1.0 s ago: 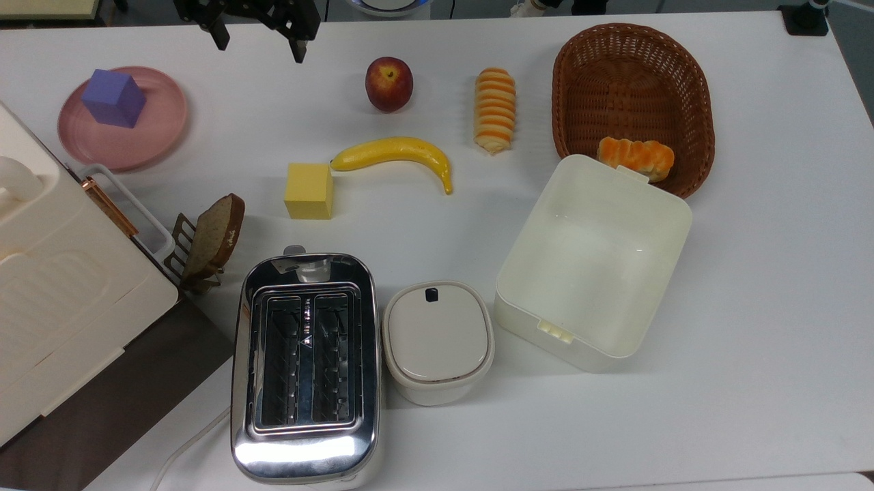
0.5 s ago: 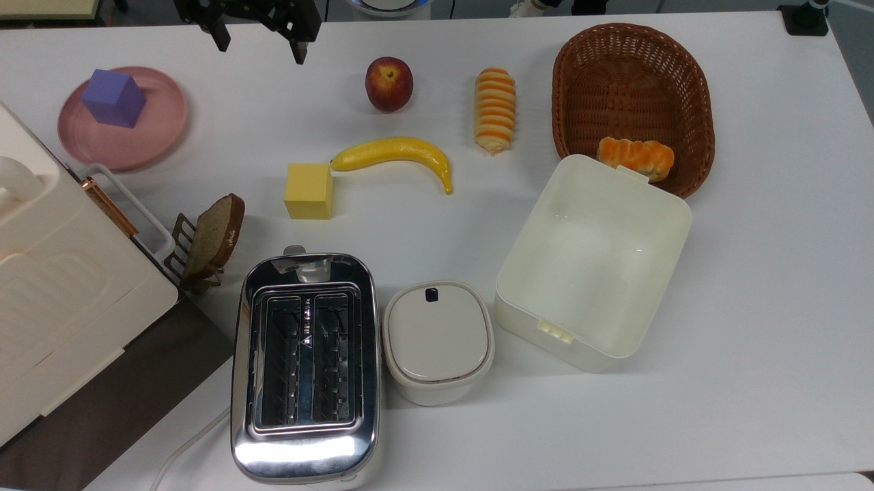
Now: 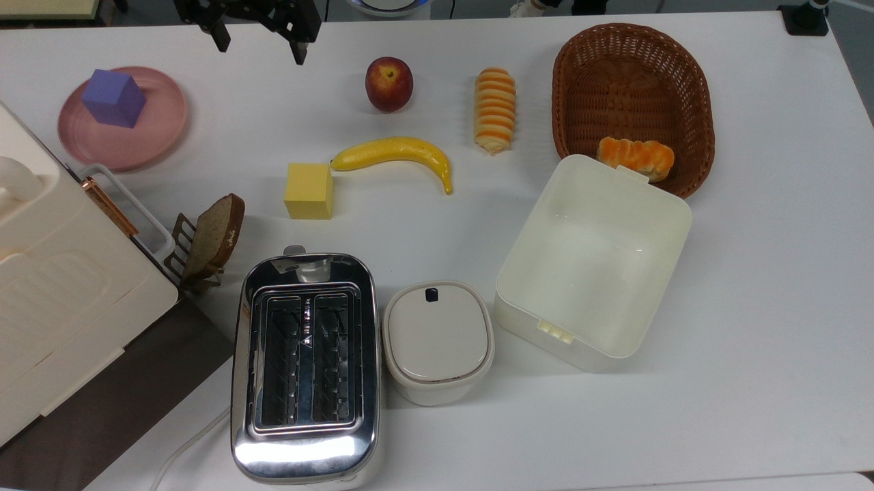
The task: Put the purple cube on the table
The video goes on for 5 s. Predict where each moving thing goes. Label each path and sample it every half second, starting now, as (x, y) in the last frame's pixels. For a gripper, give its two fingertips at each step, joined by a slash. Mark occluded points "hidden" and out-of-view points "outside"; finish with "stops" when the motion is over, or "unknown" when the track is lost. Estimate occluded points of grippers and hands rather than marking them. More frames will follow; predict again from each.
purple cube: (113, 98) (113, 98) (113, 98) (113, 98) (112, 97) (104, 105) (138, 122) (260, 177) (341, 199) (339, 202) (320, 199)
yellow cube: (309, 191) (309, 191) (309, 191) (309, 191) (309, 191) (309, 191) (309, 191) (323, 193) (388, 202) (404, 205) (404, 205)
gripper: (230, 47)/(299, 58) (170, 33)/(238, 45) (89, 39)/(150, 50) (86, 68)/(143, 77) (76, 77)/(132, 86) (89, 88)/(122, 94) (124, 104)/(159, 109) (245, 160)/(278, 164) (336, 182)/(367, 187) (322, 181)/(354, 187) (289, 174)/(347, 185)

